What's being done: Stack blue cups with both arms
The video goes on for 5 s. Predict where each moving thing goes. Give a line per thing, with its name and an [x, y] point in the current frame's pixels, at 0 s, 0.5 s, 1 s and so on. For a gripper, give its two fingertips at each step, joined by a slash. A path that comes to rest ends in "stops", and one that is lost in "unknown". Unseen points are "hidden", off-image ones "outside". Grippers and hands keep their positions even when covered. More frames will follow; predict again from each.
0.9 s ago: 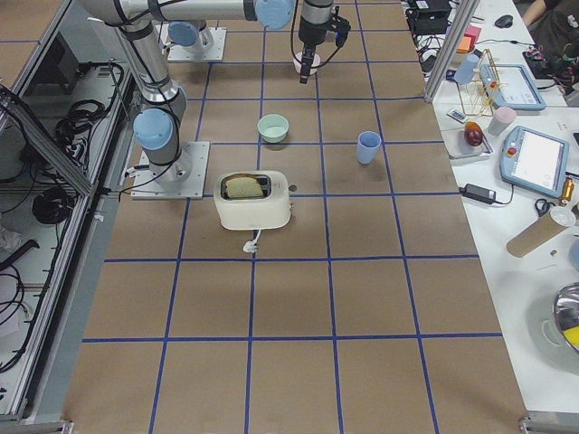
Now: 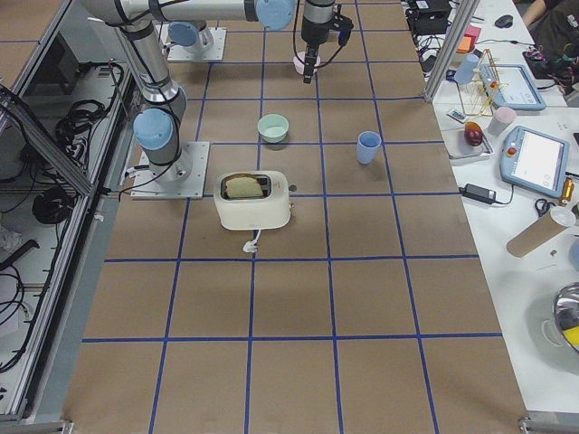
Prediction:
blue cup: [368, 147] [368, 147] [368, 147] [368, 147] [368, 147] [368, 147] [367, 147] [366, 148] [365, 148] [364, 143] [363, 132]
blue cup: hidden hidden hidden hidden hidden hidden [323, 23] [333, 20] [340, 35] hidden hidden
left gripper: outside outside outside outside outside outside [327, 29]/[326, 23] [336, 24]/[335, 18] [343, 37]/[342, 31] [344, 63]/[343, 57] [344, 81]/[343, 75]
right gripper: [307, 83]/[307, 76] [312, 86]/[312, 78] [317, 88]/[317, 81] [323, 93]/[323, 85] [343, 113]/[343, 106] [363, 134]/[362, 126] [378, 152]/[376, 143] [373, 155]/[372, 146] [369, 155]/[369, 147] [369, 148]/[368, 142] [368, 137]/[367, 131]

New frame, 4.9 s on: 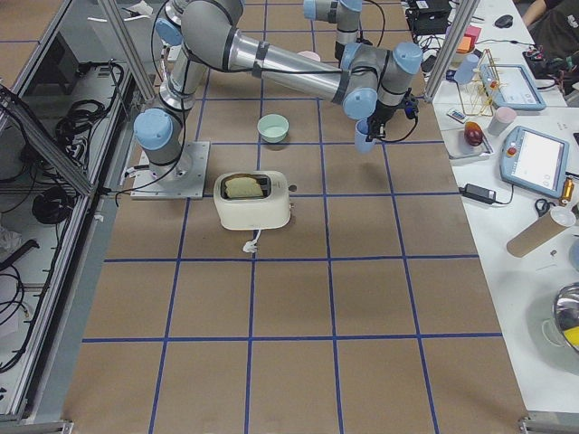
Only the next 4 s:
blue cup: [365, 136] [354, 108] [344, 80] [342, 69] [343, 68] [344, 66] [344, 69] [344, 74] [344, 78]
right gripper: [369, 141]/[368, 135] [358, 113]/[358, 106] [347, 84]/[347, 78] [344, 74]/[344, 67] [345, 71]/[345, 66] [345, 69]/[345, 64] [347, 71]/[347, 65] [348, 74]/[348, 67] [350, 77]/[350, 69]

